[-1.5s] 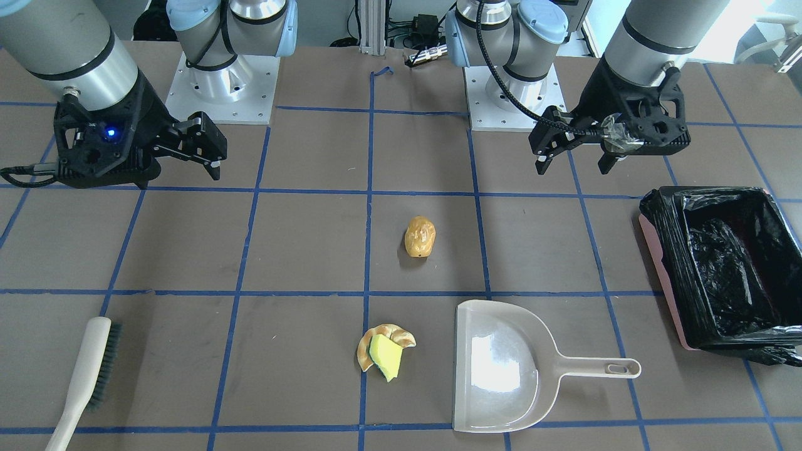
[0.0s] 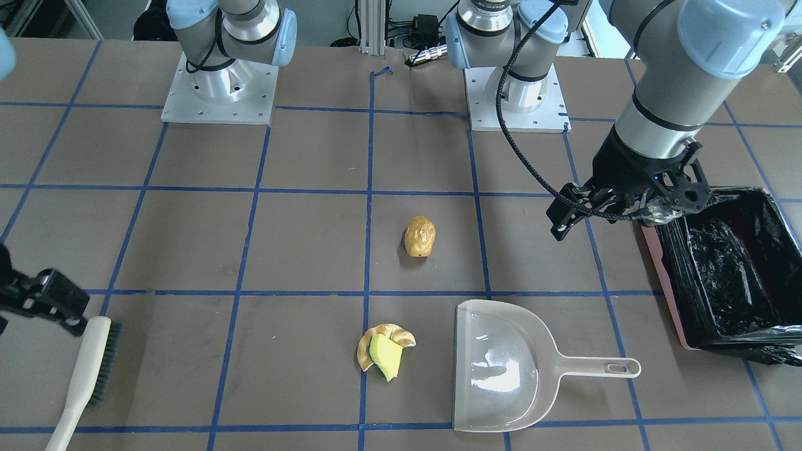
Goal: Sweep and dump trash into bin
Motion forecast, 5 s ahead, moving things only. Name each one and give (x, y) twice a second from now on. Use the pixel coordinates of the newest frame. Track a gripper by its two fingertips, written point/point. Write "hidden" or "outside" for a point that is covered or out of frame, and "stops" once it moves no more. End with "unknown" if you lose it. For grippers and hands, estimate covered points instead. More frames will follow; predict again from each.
white hand brush: (85, 380) (85, 380) (85, 380) (85, 380) (85, 380) (88, 380) (90, 381) (98, 381) (109, 380) (176, 376) (244, 372)
robot's left gripper: (604, 220)/(557, 237) (588, 219)/(568, 258) (590, 258)/(590, 306) (593, 321)/(601, 371) (587, 349)/(594, 399) (592, 348)/(600, 396) (592, 353)/(600, 392) (583, 367)/(586, 384) (603, 364)/(605, 382) (601, 357)/(602, 375) (588, 351)/(590, 369)
robot's right gripper: (83, 326)/(9, 327) (45, 438)/outside outside outside outside outside outside outside outside outside outside

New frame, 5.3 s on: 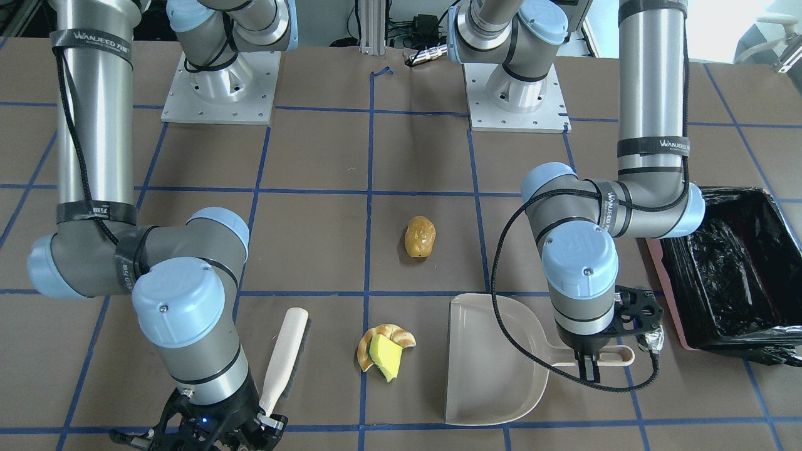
white hand brush: (281, 370) (305, 367) (329, 364) (353, 361) (387, 364) (422, 367) (443, 364) (402, 336) (362, 308) (320, 240) (323, 216)
pale plastic dustpan: (514, 358) (513, 360) (512, 362) (511, 363) (511, 363) (510, 363) (510, 363) (509, 362) (508, 361) (505, 332) (511, 300)
curved croissant: (382, 342) (386, 342) (390, 341) (395, 341) (427, 347) (461, 353) (489, 358) (487, 357) (486, 356) (486, 331) (492, 299)
yellow-green sponge: (386, 357) (390, 357) (393, 356) (397, 356) (430, 363) (464, 371) (492, 377) (492, 376) (491, 375) (491, 347) (497, 314)
robot's left gripper: (586, 351)/(588, 369) (583, 352)/(586, 370) (582, 353)/(586, 371) (583, 353)/(586, 371) (582, 353)/(586, 371) (582, 353)/(585, 371) (582, 353)/(585, 371) (582, 353)/(585, 371) (578, 352)/(581, 370) (573, 331)/(576, 348) (587, 292)/(589, 307)
robot's right gripper: outside (296, 439)/(281, 435) (321, 428)/(305, 425) (342, 435)/(327, 432) (366, 440)/(352, 435) (401, 448)/(387, 441) (430, 437)/(416, 430) (419, 419)/(404, 413) (352, 372)/(337, 368) (305, 295)/(290, 292) (302, 254)/(288, 251)

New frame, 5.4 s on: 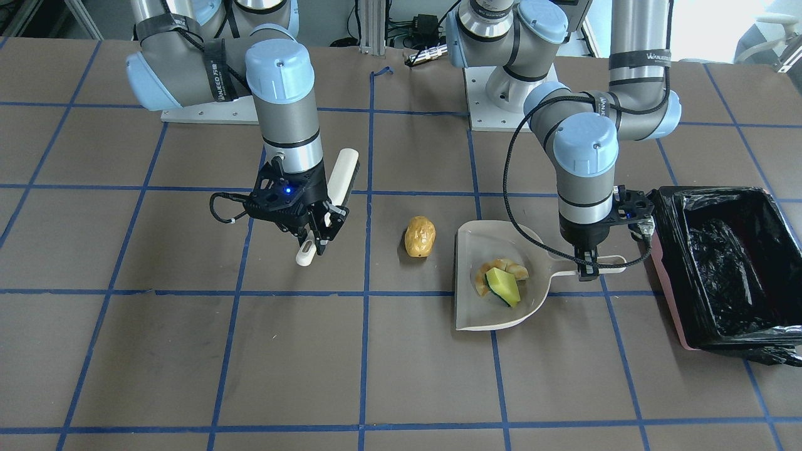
white hand brush: (331, 203) (351, 219) (367, 232) (380, 242) (403, 250) (429, 257) (449, 263) (440, 261) (431, 259) (408, 260) (364, 265)
pale plastic dustpan: (516, 273) (515, 261) (512, 258) (508, 259) (506, 259) stops
golden potato: (420, 237) (420, 237) (420, 237) (420, 237) (435, 240) (458, 245) (476, 249) (473, 248) (470, 247) stops
curved croissant: (497, 273) (497, 261) (494, 257) (488, 258) (490, 260) (495, 262) (500, 264) (498, 265) (497, 266) stops
yellow-green sponge: (503, 287) (503, 274) (499, 270) (494, 270) (496, 272) (502, 274) (506, 276) (505, 276) stops
robot's left gripper: (582, 267)/(584, 281) (582, 246)/(585, 260) (571, 244)/(574, 257) (567, 245)/(570, 258) stops
robot's right gripper: (319, 250)/(306, 248) (340, 269)/(327, 267) (359, 273)/(346, 270) (368, 289)/(355, 285) (388, 302)/(375, 298) (416, 313)/(403, 309) (438, 311)/(425, 306) (442, 308)/(429, 304) (429, 304)/(416, 300) (421, 304)/(408, 301) (399, 309)/(385, 306)

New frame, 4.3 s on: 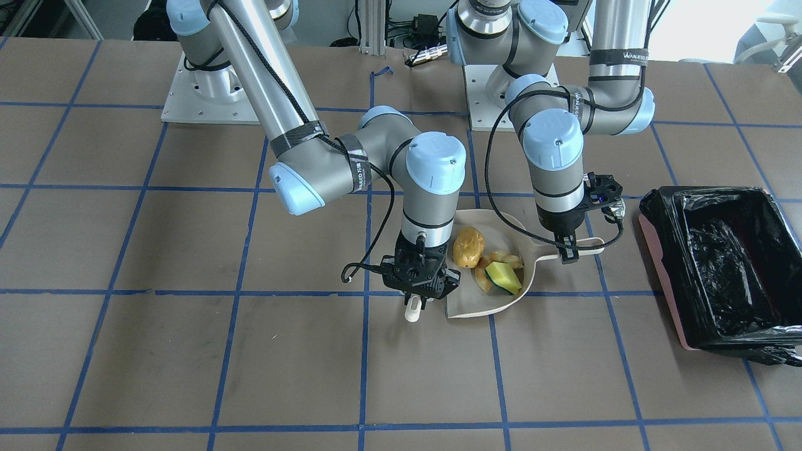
white hand brush: (426, 258) (382, 263) (338, 268) (259, 289) (147, 326) (105, 354) (82, 376) (87, 378) (93, 376) stops
pale plastic dustpan: (504, 261) (501, 260) (498, 260) (509, 265) (534, 276) (610, 271) (690, 258) (749, 227) (781, 220) (788, 231) (793, 243)
golden potato: (469, 247) (466, 246) (463, 245) (475, 247) (501, 253) (581, 243) (666, 226) (727, 199) (762, 192) (770, 200) (778, 209)
curved croissant: (496, 267) (493, 266) (489, 266) (501, 272) (528, 285) (601, 282) (679, 271) (735, 239) (763, 230) (775, 241) (786, 253)
yellow-green sponge: (504, 277) (501, 277) (498, 278) (512, 285) (544, 299) (623, 294) (706, 281) (762, 249) (787, 240) hidden hidden
robot's left gripper: (564, 248)/(567, 262) (563, 249)/(566, 262) (563, 250)/(566, 263) (562, 253)/(565, 267) (600, 267)/(606, 283) (688, 273)/(699, 290) (767, 253)/(779, 269) outside outside outside outside
robot's right gripper: (422, 303)/(409, 300) (416, 306)/(402, 302) (359, 318)/(344, 315) (251, 345)/(234, 343) (140, 386)/(122, 386) (68, 440)/(50, 439) outside outside outside outside outside

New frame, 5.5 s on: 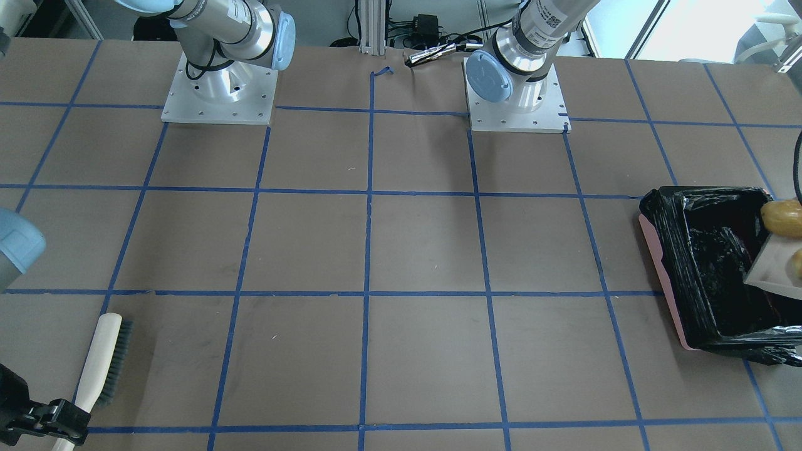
pale plastic dustpan: (800, 257) (799, 264) (798, 271) (794, 273) (781, 258) (715, 282) (639, 314) (575, 343) (544, 362) (537, 365) (531, 368)
golden potato: (786, 218) (761, 224) (737, 230) (718, 234) (718, 234) hidden hidden hidden (718, 234) stops
curved croissant: (798, 266) (764, 262) (730, 259) (704, 257) (704, 257) hidden hidden hidden hidden hidden (704, 257)
robot's left gripper: outside outside outside outside outside outside (722, 329)/(726, 347) (654, 344)/(658, 362) (611, 359)/(615, 377) (604, 362)/(610, 379) (602, 356)/(607, 373)
robot's right gripper: (82, 439)/(22, 439) (116, 400)/(52, 401) (176, 308)/(109, 309) (186, 208)/(117, 206) (188, 177)/(120, 175) (191, 178)/(123, 176) (195, 176)/(128, 175) stops

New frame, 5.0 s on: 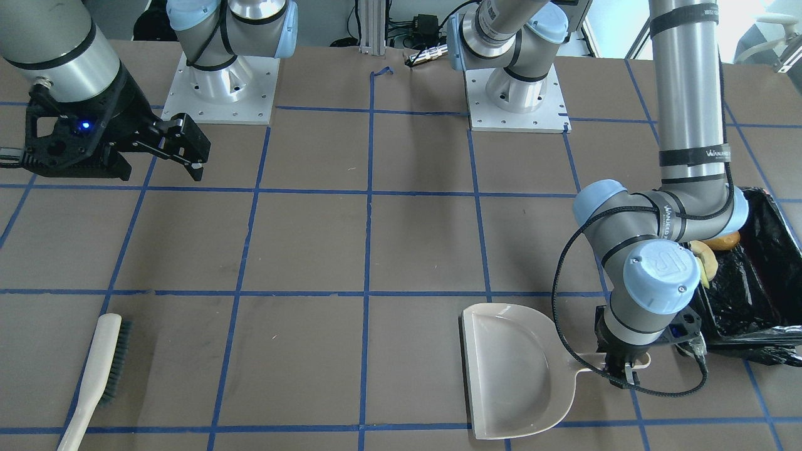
robot's left gripper: (602, 356)/(608, 373) (596, 353)/(601, 371) (593, 347)/(600, 376) (609, 337)/(613, 381) (634, 322)/(615, 367) (636, 311)/(597, 341) (596, 301)/(553, 321) (615, 270)/(563, 281) (618, 210)/(560, 215) (597, 189)/(540, 190) (586, 187)/(528, 187)

